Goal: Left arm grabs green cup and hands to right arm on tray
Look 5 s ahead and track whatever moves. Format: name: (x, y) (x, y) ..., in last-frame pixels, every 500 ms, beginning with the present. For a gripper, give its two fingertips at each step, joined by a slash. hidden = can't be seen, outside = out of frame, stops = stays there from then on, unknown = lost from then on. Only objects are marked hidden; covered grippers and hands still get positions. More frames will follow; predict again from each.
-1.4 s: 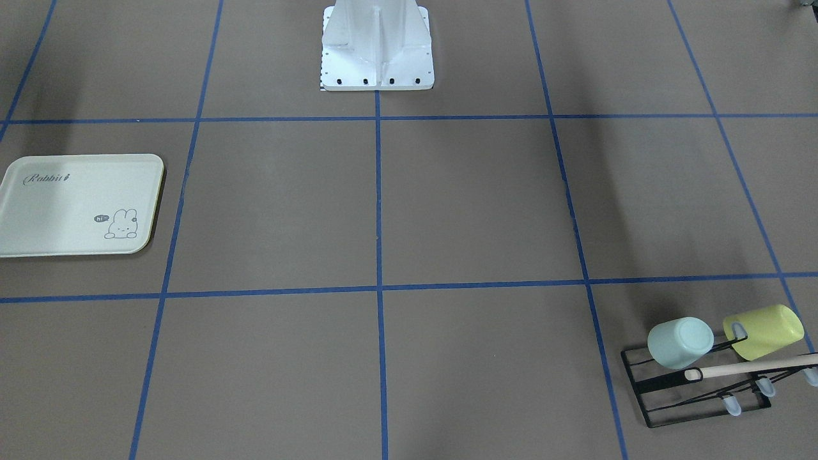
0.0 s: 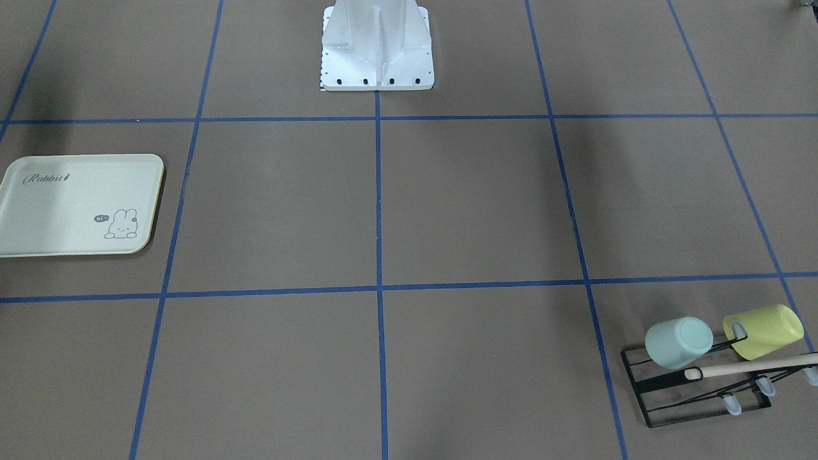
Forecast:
mint green cup: (680, 342) (680, 342) (680, 342) (680, 342) (680, 342) (680, 342) (680, 342) (680, 342) (679, 339) (702, 307) (707, 267)
robot's left gripper: outside outside outside (785, 280)/(725, 260) (748, 310)/(687, 297) (719, 329)/(659, 318) (722, 339)/(662, 331) (710, 340)/(658, 332) (705, 342)/(663, 333) (726, 329)/(681, 319) (749, 263)/(702, 249)
robot's right gripper: outside outside outside outside (3, 197)/outside (5, 197)/outside stops

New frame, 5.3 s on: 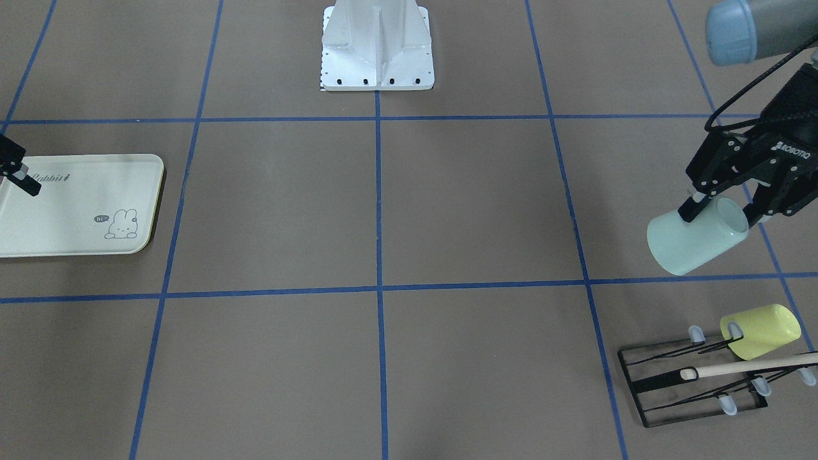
mint green cup: (697, 235) (607, 180) (517, 125) (451, 86) hidden hidden hidden hidden hidden hidden hidden
robot's left gripper: (728, 236)/(683, 222) (629, 191)/(593, 173) (541, 137)/(507, 112) (464, 87)/(428, 56) (425, 31)/outside outside outside outside outside outside outside
robot's right gripper: (34, 192)/outside (60, 172)/(13, 205) (90, 123)/(64, 173) (166, 25)/(175, 100) outside/(283, 19) outside outside outside outside outside outside

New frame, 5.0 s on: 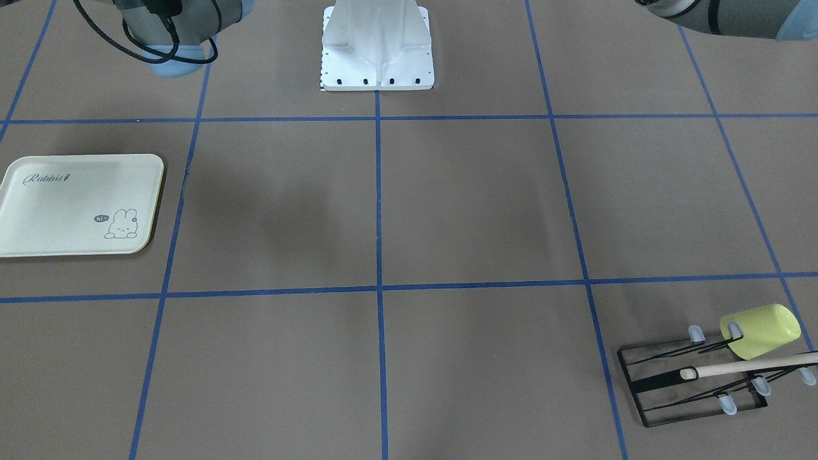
mint green cup: hidden (313, 3) (262, 73) (205, 151) (140, 174) (72, 176) (4, 178) (2, 178) (26, 181) (54, 186) (70, 188)
robot's left gripper: outside outside (390, 21)/outside (439, 118)/(393, 82) (570, 194)/(521, 177) (736, 210)/(682, 198) outside/(765, 180) outside outside stops
robot's right gripper: outside outside (320, 49)/(319, 52) (243, 150)/(241, 151) (162, 200)/(160, 200) (69, 187)/(67, 187) (16, 168)/(14, 169) outside (25, 173)/(23, 174) (77, 176)/(75, 177) (101, 192)/(86, 194)

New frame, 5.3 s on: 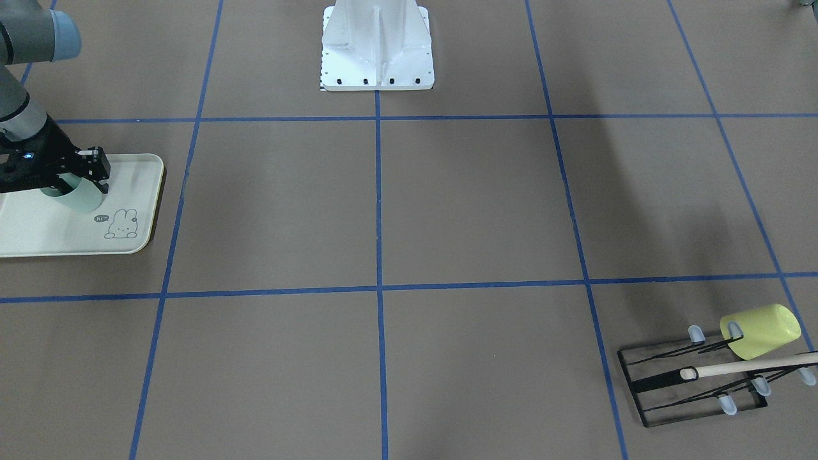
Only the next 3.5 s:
robot's right gripper: (105, 191)/(73, 195) (83, 175)/(29, 183) outside outside outside outside stops

